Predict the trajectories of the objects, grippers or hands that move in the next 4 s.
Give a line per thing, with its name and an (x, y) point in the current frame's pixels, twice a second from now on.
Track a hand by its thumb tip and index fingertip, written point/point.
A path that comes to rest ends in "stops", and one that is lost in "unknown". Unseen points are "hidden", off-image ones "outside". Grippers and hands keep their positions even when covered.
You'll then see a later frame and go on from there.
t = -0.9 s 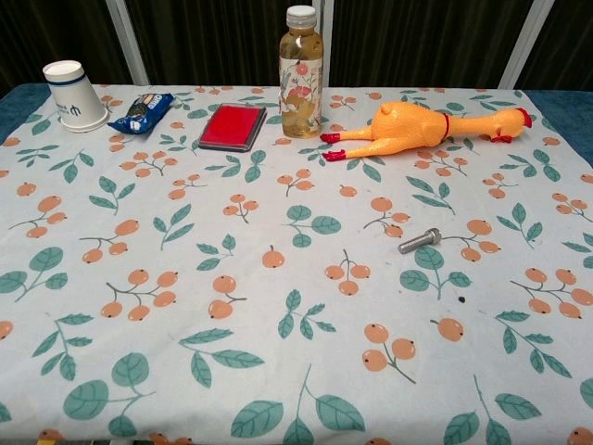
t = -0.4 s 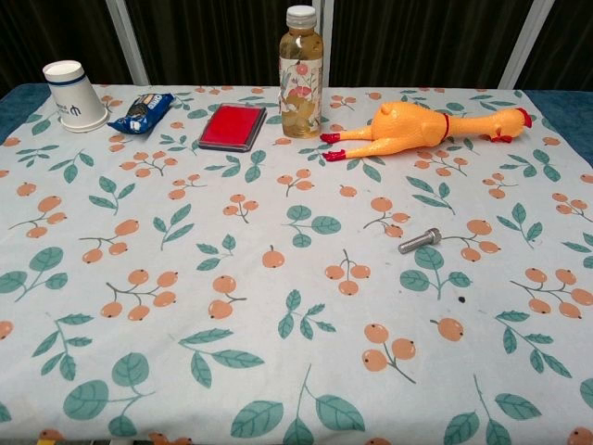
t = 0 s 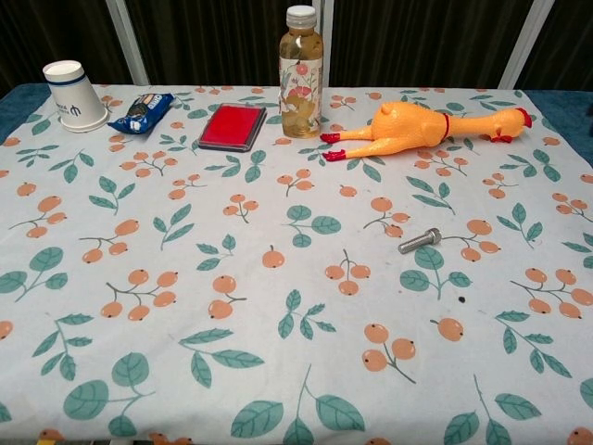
silver metal bolt: (421, 241) (421, 241) (421, 241) (420, 239) (420, 232) (418, 218) (419, 213) stops
five-fingered robot hand: outside (439, 214)/(410, 198) (420, 235)/(398, 221) (408, 249)/(394, 239) (412, 248)/(400, 239) (425, 215)/(414, 204) (428, 204)/(416, 193) (450, 190)/(423, 168) (538, 146)/(498, 98)

